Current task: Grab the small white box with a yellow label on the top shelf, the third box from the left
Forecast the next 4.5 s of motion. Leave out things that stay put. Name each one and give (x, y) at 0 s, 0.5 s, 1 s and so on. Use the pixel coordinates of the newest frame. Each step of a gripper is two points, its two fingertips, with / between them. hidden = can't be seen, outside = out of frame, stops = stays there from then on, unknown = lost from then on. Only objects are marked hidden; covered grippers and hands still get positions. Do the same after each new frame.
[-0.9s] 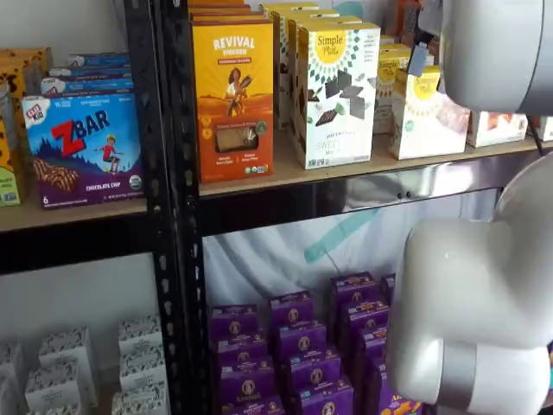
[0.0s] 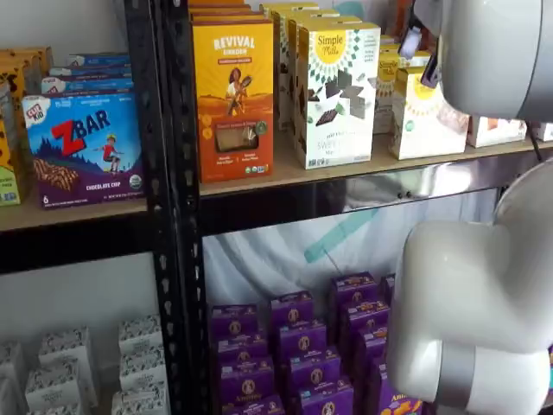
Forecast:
robot gripper: (406, 57)/(428, 86) (408, 58)/(429, 87) (410, 68)/(434, 95) (419, 77)/(437, 103) (421, 81)/(437, 107) (423, 85)/(435, 108) (424, 90)/(431, 107) (423, 93)/(428, 106) stops

